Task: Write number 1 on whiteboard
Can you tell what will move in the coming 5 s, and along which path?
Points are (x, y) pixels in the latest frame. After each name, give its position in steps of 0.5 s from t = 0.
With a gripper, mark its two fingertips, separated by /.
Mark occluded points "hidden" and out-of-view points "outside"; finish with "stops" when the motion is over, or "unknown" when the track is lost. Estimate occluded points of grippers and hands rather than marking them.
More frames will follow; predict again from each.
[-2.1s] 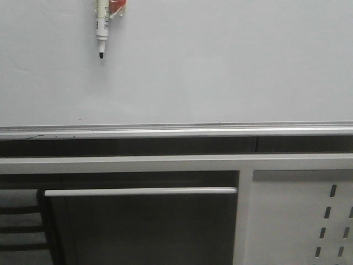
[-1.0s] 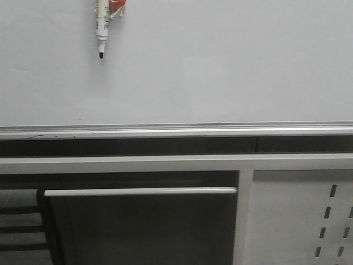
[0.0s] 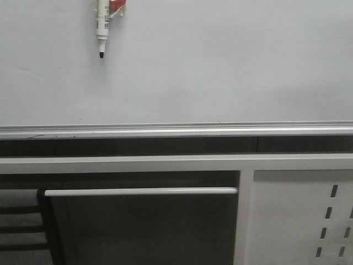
white marker with red magnet: (106, 19) (106, 19) (106, 19) (106, 19) (108, 16) (154, 37) (216, 71) (236, 80) (236, 75) (211, 41) (256, 6)
left gripper: outside (48, 2)/(39, 1) (63, 1)/(55, 0) (98, 2)/(84, 3) outside (196, 38)/(179, 33) (225, 74)/(208, 66) (245, 95)/(228, 86) (246, 90)/(229, 81) (184, 6)/(139, 10) outside

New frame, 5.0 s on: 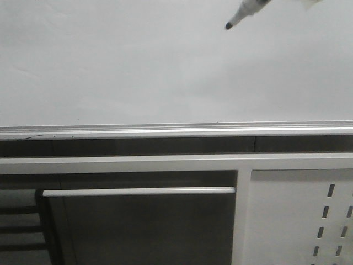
white marker with red magnet: (256, 6) hidden hidden (247, 26) (232, 32) (210, 36) (189, 35) (165, 32) (137, 27) (78, 32) (89, 23)
left gripper: outside outside outside outside outside outside outside (193, 29)/(161, 27) (160, 24)/(135, 23) (97, 30)/(77, 28) (105, 19)/(88, 18)

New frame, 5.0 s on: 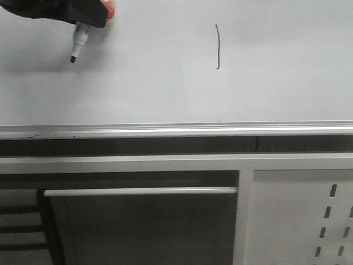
white marker with red magnet: (89, 23) (107, 30) (110, 32) stops
left gripper: (105, 19)/(88, 18) (120, 30)/(103, 28) (126, 24)/(85, 25) outside outside outside outside outside outside outside outside

